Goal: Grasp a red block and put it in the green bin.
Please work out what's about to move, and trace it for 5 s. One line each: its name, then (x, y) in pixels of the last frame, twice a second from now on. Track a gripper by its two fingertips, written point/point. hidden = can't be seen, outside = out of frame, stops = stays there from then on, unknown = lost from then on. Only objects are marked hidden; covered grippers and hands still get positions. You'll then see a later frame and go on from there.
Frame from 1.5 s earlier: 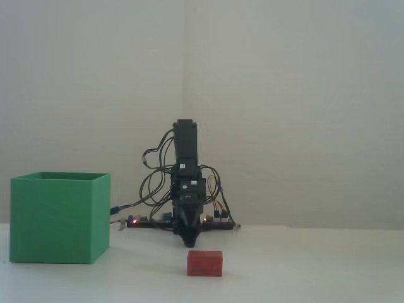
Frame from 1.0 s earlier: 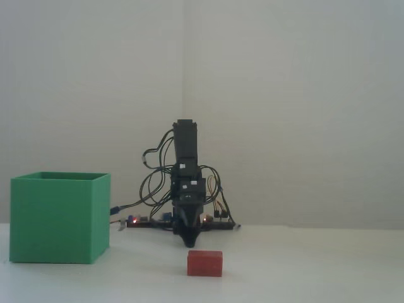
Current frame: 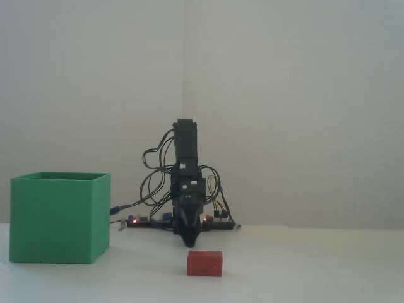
black robot gripper: (190, 246)/(189, 244) (185, 222)/(184, 222) (179, 199)/(179, 201) (183, 185)/(181, 190) (201, 188)/(194, 194) (218, 190)/(206, 198) (206, 203)/(205, 202) (217, 218)/(215, 218) (220, 230)/(219, 230) (227, 244)/(224, 245) (231, 255)/(227, 255)

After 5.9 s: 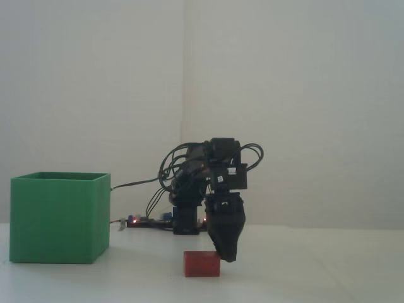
red block: (202, 264) (201, 264) (201, 264) (201, 264) (201, 264) (201, 264) (200, 264) (198, 264) (194, 266) stops
black robot gripper: (232, 261)/(227, 259) (237, 266)/(226, 263) (241, 267)/(228, 263) (240, 250)/(228, 250) (236, 252)/(225, 251) (232, 254)/(222, 253) (228, 256)/(219, 254) (224, 258)/(218, 256) (216, 259)/(212, 257) (226, 267)/(213, 262) (231, 268)/(215, 264)

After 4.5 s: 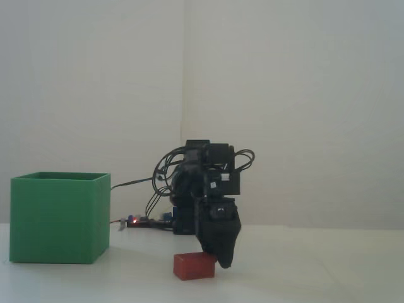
black robot gripper: (226, 267)/(213, 262) (231, 268)/(215, 264) (237, 270)/(220, 266) (245, 261)/(226, 260) (253, 247)/(232, 249) (258, 235)/(236, 241) (248, 239)/(229, 243) (238, 242)/(222, 245) (239, 245)/(226, 248) (244, 248)/(232, 251) (257, 248)/(242, 251)

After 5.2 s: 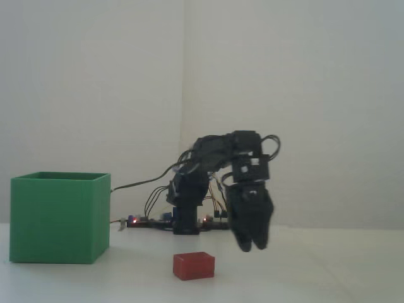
red block: (194, 266) (194, 266) (194, 266) (193, 266) (191, 266) (191, 266) (191, 266) (191, 266) (184, 267) (174, 268) (168, 268)
black robot gripper: (262, 248)/(246, 251) (227, 252)/(216, 253) (235, 253)/(217, 254) (233, 252)/(212, 254) (224, 249)/(204, 252) (232, 244)/(210, 248) (227, 245)/(209, 248) (238, 248)/(213, 250) (232, 245)/(206, 248) (215, 238)/(193, 242) (200, 219)/(187, 225)

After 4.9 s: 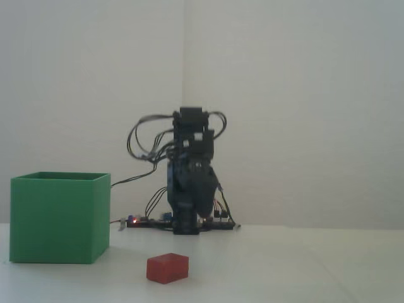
black robot gripper: (205, 217)/(185, 224) (189, 227)/(193, 227) (192, 231)/(200, 230) (186, 230)/(213, 231) (189, 233)/(225, 232) (182, 239)/(216, 240) (160, 250)/(192, 252) (150, 253)/(181, 255) (147, 256)/(177, 257) (148, 258)/(177, 259) (141, 255)/(177, 258)

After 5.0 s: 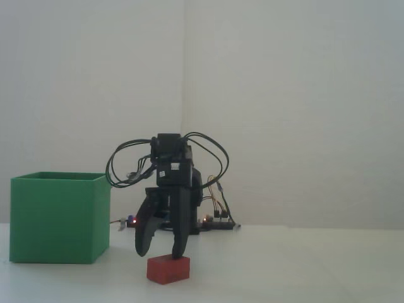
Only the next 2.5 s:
black robot gripper: (141, 255)/(177, 258) (141, 242)/(177, 244) (146, 241)/(180, 242) (146, 245)/(181, 246) (146, 251)/(181, 253) (146, 258)/(181, 259)

